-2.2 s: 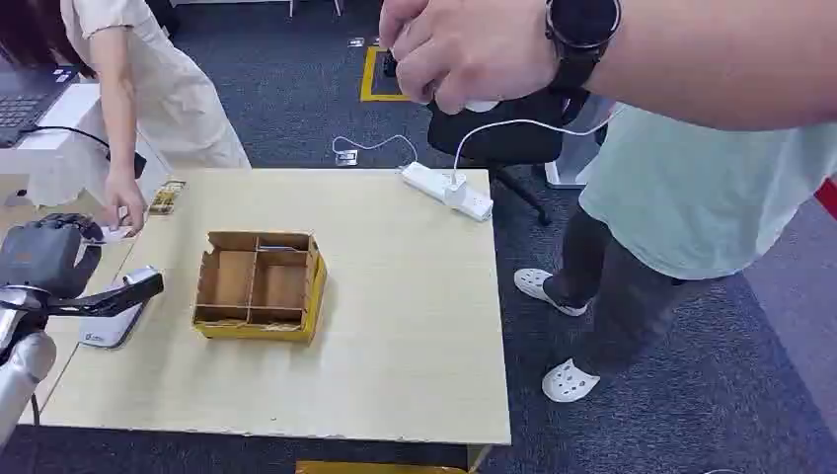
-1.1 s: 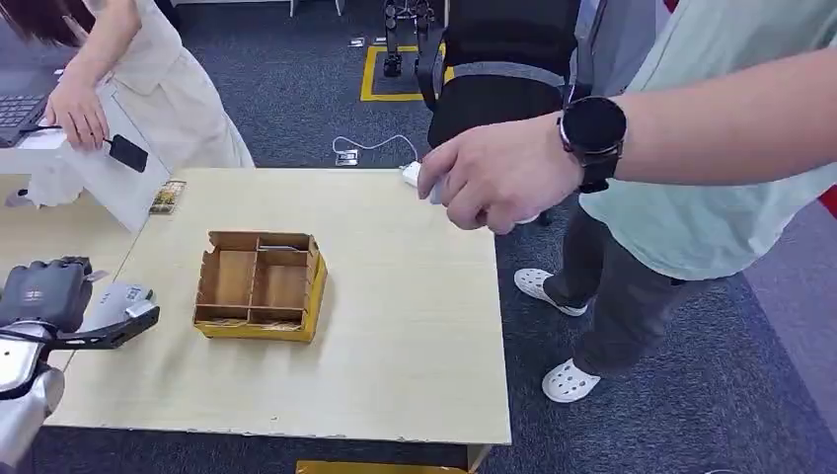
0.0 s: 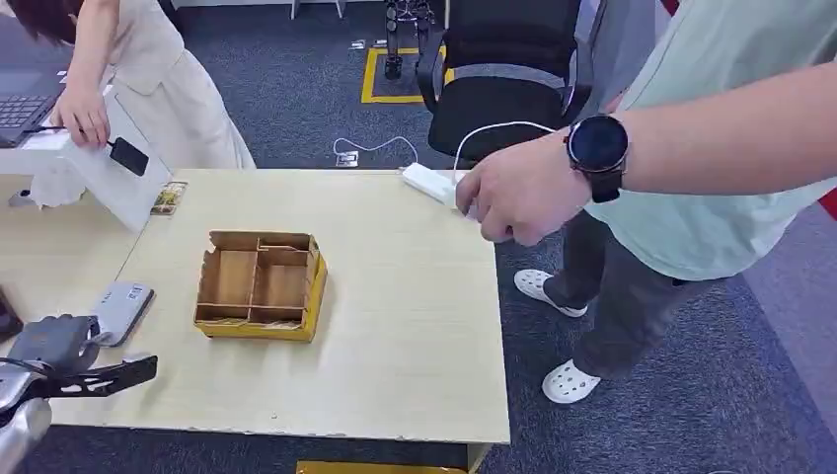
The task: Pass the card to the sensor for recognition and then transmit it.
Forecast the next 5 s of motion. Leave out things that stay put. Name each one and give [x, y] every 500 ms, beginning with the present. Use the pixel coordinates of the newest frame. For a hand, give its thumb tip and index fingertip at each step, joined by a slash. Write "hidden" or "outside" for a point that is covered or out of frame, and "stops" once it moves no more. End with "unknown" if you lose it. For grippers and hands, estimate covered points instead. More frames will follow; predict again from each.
white card: [93, 336] [67, 261] [43, 193] [34, 164] [54, 151] [51, 113] hidden hidden hidden hidden hidden
five-fingered robot hand: [94, 344]/[97, 329] [69, 269]/[62, 256] [46, 202]/[32, 191] [39, 174]/[27, 162] [58, 189]/[44, 151] [63, 240]/[91, 189] [121, 277]/[168, 235] [219, 313]/[249, 254] [274, 333]/[291, 263] [251, 323]/[261, 252] [245, 328]/[257, 258]
human hand (person in white dress) on the left: [56, 123]/[80, 143] [60, 117]/[78, 141] [59, 113]/[69, 139] [44, 125]/[46, 142] [45, 125]/[62, 144] [51, 95]/[62, 105] [48, 92]/[61, 100] [56, 97]/[69, 106] [60, 101]/[78, 113] stops
human hand with wristwatch on the right: [473, 187]/[463, 211] [461, 87]/[448, 104] [443, 6]/[427, 18] [407, 4]/[388, 15] [399, 3]/[371, 3] outside outside outside [602, 4]/[580, 17] [593, 16]/[567, 38] [600, 11]/[574, 31]

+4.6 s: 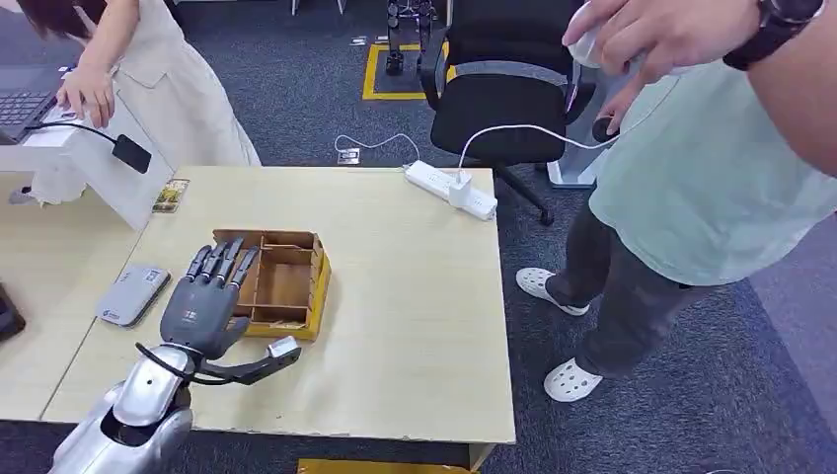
yellow-brown picture card: hidden hidden hidden [228, 320] [228, 320] [228, 320] [227, 322] [222, 328] [198, 300] [148, 230] [103, 165]
five-fingered robot hand: [246, 321]/[254, 250] [245, 330]/[258, 261] [229, 329]/[245, 271] [215, 329]/[234, 281] [213, 340]/[234, 284] [210, 350]/[234, 287] [209, 357]/[233, 293] [214, 347]/[229, 314] [194, 308]/[198, 293] [142, 237]/[139, 223] [98, 175]/[91, 161]
human hand (person in white dress) on the left: [60, 102]/[80, 117] [60, 102]/[80, 117] [61, 102]/[80, 117] [61, 102]/[80, 117] [61, 102]/[80, 117] [61, 102]/[81, 117] [61, 102]/[81, 117] [61, 102]/[81, 117] [61, 97]/[78, 114] [67, 100]/[79, 120] [80, 119]/[86, 136]
human hand with wristwatch on the right: [592, 18]/[565, 42] [602, 9]/[577, 29] [607, 26]/[583, 51] [613, 40]/[589, 70] [619, 42]/[596, 71] [625, 44]/[604, 73] [629, 41]/[608, 69] [622, 19]/[602, 40] [617, 5]/[598, 22] outside [421, 3]/[399, 12]

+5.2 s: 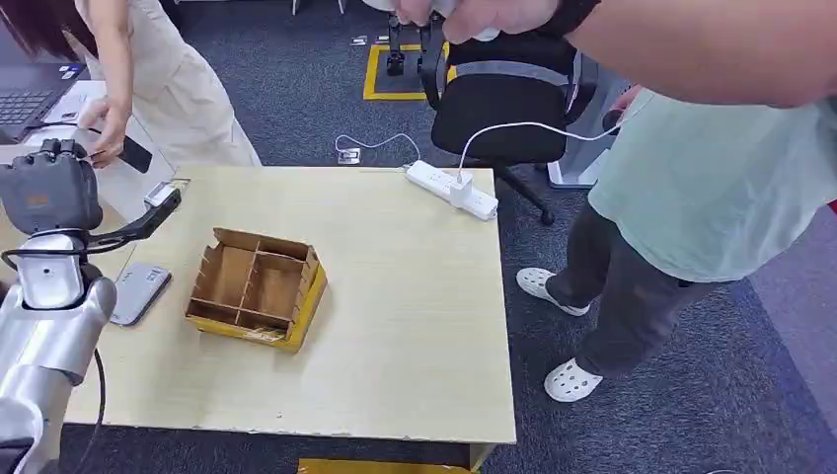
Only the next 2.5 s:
yellow-brown picture card: [93, 155] [109, 151] [159, 125] [197, 204] [197, 299] [207, 321]
five-fingered robot hand: [89, 164]/[81, 151] [79, 180]/[72, 166] [7, 210]/[0, 190] outside outside outside
human hand (person in white dress) on the left: [81, 126]/[92, 155] [102, 126]/[111, 147] [162, 115]/[171, 121] [188, 190]/[201, 200] [165, 295]/[188, 306] [174, 325]/[188, 334]
human hand with wristwatch on the right: [421, 5]/[399, 16] [477, 7]/[458, 43] outside outside outside [721, 363]/[740, 397]
far human hand (person in green shirt): [611, 109]/[619, 123] [605, 109]/[613, 123] [580, 110]/[591, 124] [571, 107]/[584, 122] [586, 107]/[596, 123] [598, 111]/[605, 126]

